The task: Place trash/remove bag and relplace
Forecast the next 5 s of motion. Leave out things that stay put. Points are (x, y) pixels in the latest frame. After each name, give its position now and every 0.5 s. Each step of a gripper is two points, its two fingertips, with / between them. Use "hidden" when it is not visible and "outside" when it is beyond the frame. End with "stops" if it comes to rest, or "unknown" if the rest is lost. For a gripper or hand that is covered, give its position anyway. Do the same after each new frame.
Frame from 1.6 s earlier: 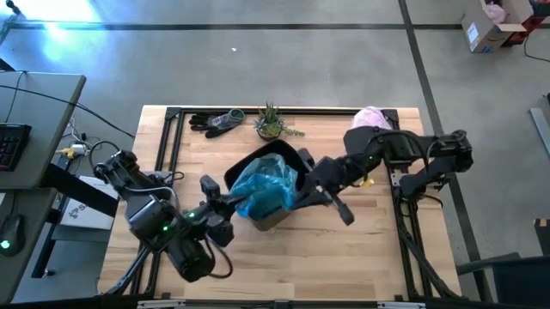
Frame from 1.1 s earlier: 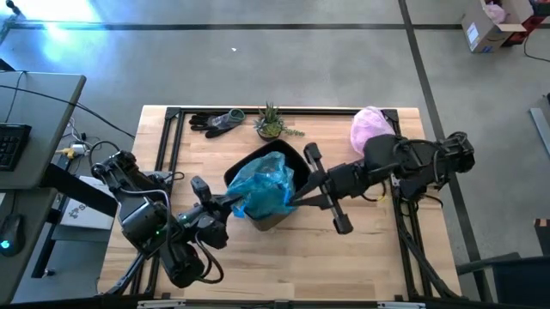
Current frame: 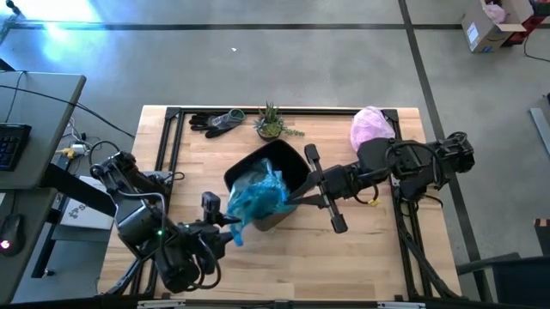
blue plastic trash bag: (258, 194) (263, 190) (268, 186) (272, 186) (270, 200) (267, 214) (270, 229) (285, 234) (292, 243) (293, 261) (296, 257)
robot's left gripper: (241, 220)/(240, 230) (241, 217)/(241, 224) (243, 199)/(244, 199) (241, 180)/(241, 180) (219, 190)/(219, 190) (189, 250)/(189, 250) outside outside (266, 296)/(266, 296) outside outside
robot's right gripper: (284, 203)/(284, 203) (284, 204)/(284, 204) (287, 208)/(287, 208) (287, 196)/(287, 196) (338, 186)/(338, 186) (349, 252)/(349, 252) (388, 287)/(388, 287) outside (312, 292)/(312, 292) outside (298, 307)/(298, 307)

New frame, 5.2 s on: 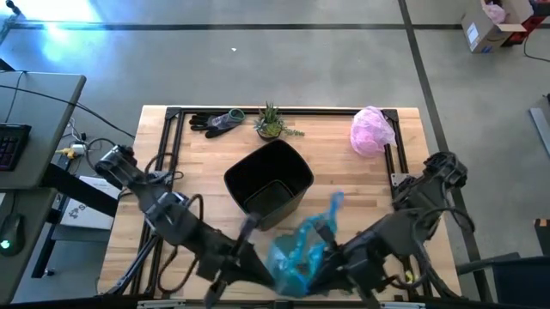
blue plastic trash bag: (298, 254) (302, 265) (302, 262) (303, 261) (305, 256) (308, 250) (308, 248) (303, 253) (296, 258) stops
robot's left gripper: (277, 286)/(277, 286) (288, 291)/(282, 301) (302, 278)/(295, 299) (306, 268)/(304, 279) (309, 259)/(309, 259) (310, 260)/(310, 260) (300, 253)/(300, 253) (278, 258)/(278, 258) (257, 259)/(257, 259) (259, 252)/(259, 252) (261, 256)/(261, 256)
robot's right gripper: (304, 294)/(304, 294) (303, 292)/(303, 292) (300, 290)/(300, 290) (299, 287)/(299, 287) (301, 290)/(301, 290) (289, 289)/(289, 289) (303, 286)/(301, 270) (326, 232)/(332, 220) (325, 228)/(331, 219) (340, 260)/(344, 249) (336, 245)/(339, 234)

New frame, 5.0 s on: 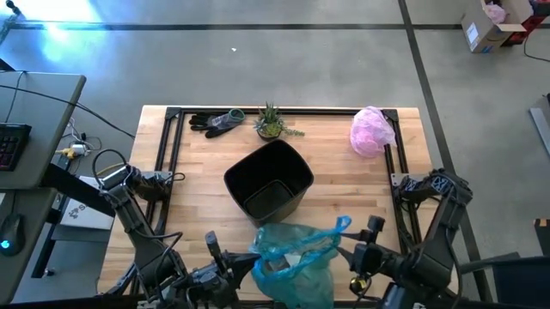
blue plastic trash bag: (296, 262) (294, 262) (292, 262) (292, 261) (290, 261) (290, 261) (289, 260) (291, 259) (302, 249) (307, 248) (308, 253)
robot's left gripper: (261, 256)/(261, 256) (262, 258)/(262, 258) (262, 259)/(262, 259) (262, 261)/(262, 261) (263, 260)/(263, 260) (263, 262)/(263, 262) (263, 263)/(263, 263) (263, 263)/(263, 263) (270, 246)/(270, 246) (240, 260)/(240, 260) (259, 255)/(259, 255)
robot's right gripper: (336, 245)/(339, 234) (329, 237)/(332, 226) (330, 234)/(333, 224) (320, 219)/(324, 209) (336, 243)/(340, 233) (320, 211)/(327, 203) (314, 204)/(321, 197) (308, 201)/(308, 201) (308, 214)/(308, 214) (311, 229)/(311, 229) (316, 232)/(316, 232)

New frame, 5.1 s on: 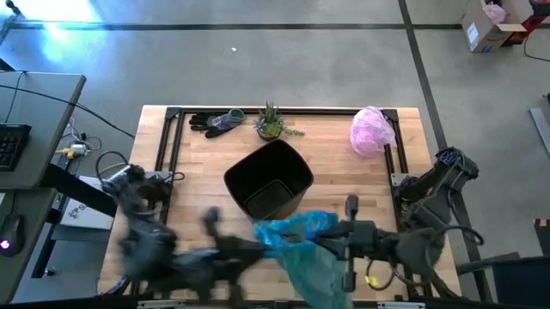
blue plastic trash bag: (308, 254) (309, 266) (308, 262) (302, 262) (297, 263) (289, 261) (303, 269) (303, 274) (286, 271) (274, 263) (263, 256)
robot's left gripper: (266, 247)/(266, 247) (281, 239)/(281, 239) (282, 269)/(282, 269) (289, 243)/(289, 243) (300, 248)/(300, 248) (303, 237)/(303, 237) (306, 233)/(305, 241) (320, 235)/(318, 248) (319, 245)/(319, 246) (308, 235)/(308, 235) (262, 209)/(262, 209)
robot's right gripper: (308, 235)/(308, 235) (316, 228)/(316, 228) (319, 235)/(319, 235) (320, 229)/(320, 229) (302, 243)/(302, 243) (294, 245)/(294, 245) (297, 245)/(297, 245) (288, 251)/(288, 251) (288, 253)/(288, 253) (303, 260)/(302, 245) (318, 272)/(317, 245)

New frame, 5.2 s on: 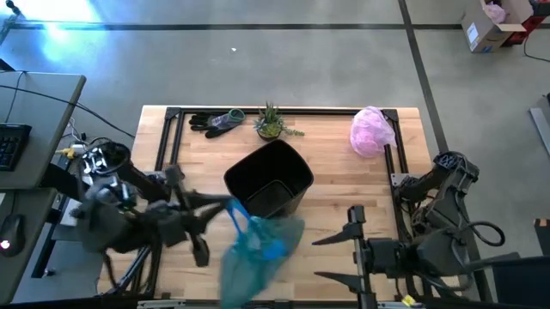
blue plastic trash bag: (258, 252) (238, 236) (218, 220) (210, 213) (209, 211) stops
robot's left gripper: (239, 200)/(239, 200) (197, 181)/(197, 181) (214, 206)/(216, 215) (206, 222)/(206, 234) (200, 221)/(203, 232) (193, 228)/(196, 237) (205, 260)/(206, 271) (224, 198)/(228, 205) (223, 213)/(226, 219) (235, 231)/(237, 237) (250, 241)/(251, 250)
robot's right gripper: (315, 272)/(313, 246) (307, 262)/(306, 236) (308, 263)/(306, 238) (301, 257)/(300, 236) (280, 284)/(277, 265) (263, 277)/(262, 260) (260, 274)/(259, 258) (285, 272)/(286, 256) (298, 270)/(300, 255) (311, 262)/(317, 248) (323, 243)/(331, 232)

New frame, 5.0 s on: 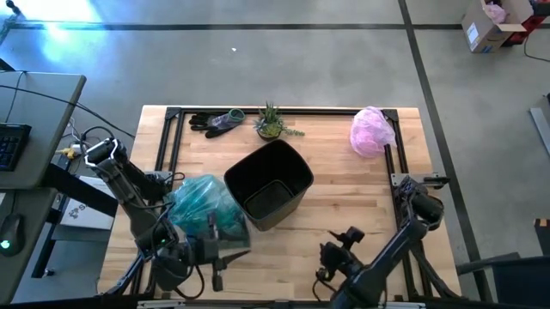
robot's left gripper: (249, 240)/(251, 249) (249, 245)/(250, 253) (250, 243)/(251, 251) (250, 244)/(251, 252) (251, 247)/(251, 255) (251, 246)/(251, 255) (251, 247)/(251, 256) (249, 254)/(249, 263) stops
robot's right gripper: (322, 244)/(330, 233) (327, 220)/(336, 211) (337, 195)/(347, 187) (346, 217)/(356, 210) (348, 223)/(358, 215) (348, 223)/(358, 215) (348, 223)/(358, 215) (348, 223)/(358, 215) (348, 223)/(357, 215) (352, 227)/(356, 215) (325, 219)/(332, 209)

